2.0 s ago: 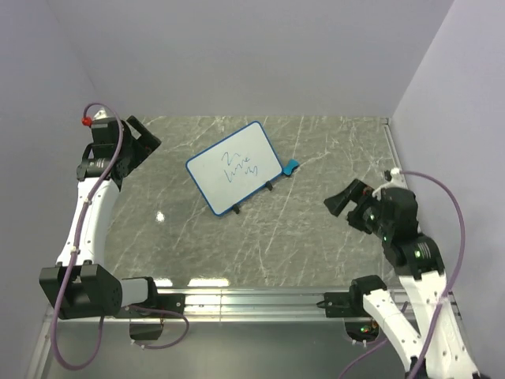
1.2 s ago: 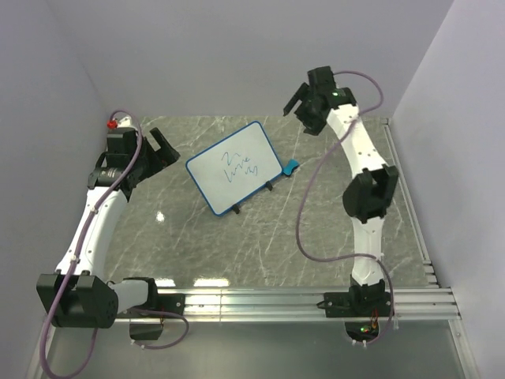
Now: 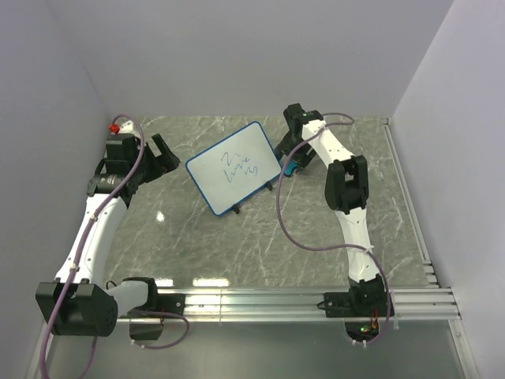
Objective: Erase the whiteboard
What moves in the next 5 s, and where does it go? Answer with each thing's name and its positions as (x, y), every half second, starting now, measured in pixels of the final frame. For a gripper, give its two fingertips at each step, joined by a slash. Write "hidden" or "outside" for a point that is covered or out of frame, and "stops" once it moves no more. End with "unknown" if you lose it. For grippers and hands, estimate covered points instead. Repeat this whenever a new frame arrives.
blue and black eraser: (290, 167) (290, 167) (312, 172) (315, 155) (267, 139) (236, 150) (231, 158) (231, 162) (252, 158) (222, 155) (244, 153)
robot's left gripper: (154, 171)/(178, 159) (152, 175)/(176, 163) (164, 171)/(185, 161) (181, 172)/(196, 164) (196, 174)/(208, 168) (203, 175)/(212, 170) (212, 172)/(215, 171) stops
robot's right gripper: (280, 161)/(297, 172) (286, 167)/(294, 172) (302, 172)/(306, 174) (314, 153)/(318, 156) (262, 136)/(266, 139) (232, 149)/(237, 151) (228, 158)/(233, 159) (221, 163)/(226, 164) (259, 157)/(264, 159) (209, 157)/(215, 159) (252, 147)/(257, 151)

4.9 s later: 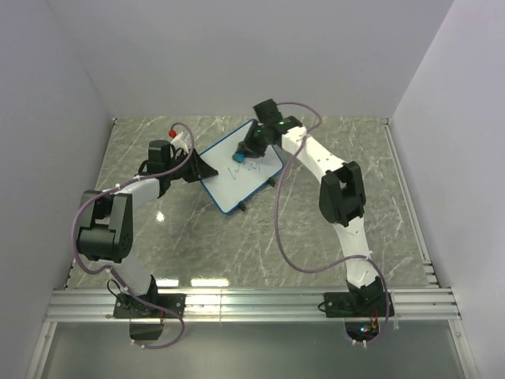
blue and black eraser: (241, 154) (258, 149) (224, 173) (243, 177) (263, 165) (237, 167) (241, 171) (257, 171) (263, 169) (248, 169) (229, 171)
robot's right gripper: (239, 152)/(244, 155) (257, 147)/(262, 150) (219, 173)/(225, 176) (242, 175)/(246, 179) (261, 164)/(265, 168) (233, 167)/(238, 170) (245, 177)/(250, 180) (262, 174)/(267, 177) (261, 169)/(266, 173) (248, 165)/(252, 169) (216, 172)/(221, 175)

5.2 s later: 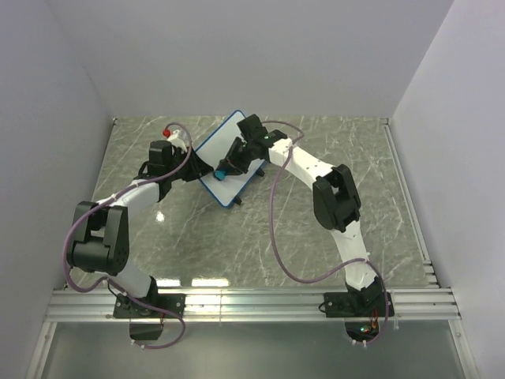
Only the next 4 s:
blue-framed whiteboard: (231, 159) (232, 158) (234, 158) (227, 164) (224, 167) stops
blue and black eraser: (222, 172) (258, 170) (278, 164) (326, 168) (328, 170) (314, 178) (291, 188) (285, 189) (285, 189)
robot's left gripper: (209, 170)/(212, 169) (211, 169)/(214, 168) (212, 169)/(215, 169) (202, 184)/(211, 181) (192, 195)/(208, 191) (174, 178)/(194, 173) (163, 178)/(184, 172) (166, 153)/(188, 147) (173, 121)/(196, 116)
robot's right gripper: (219, 170)/(224, 174) (252, 167)/(256, 170) (277, 161)/(281, 165) (326, 164)/(330, 169) (327, 164)/(332, 169) (330, 176)/(335, 180) (309, 169)/(328, 184) (289, 123)/(303, 133) (309, 141)/(329, 147)

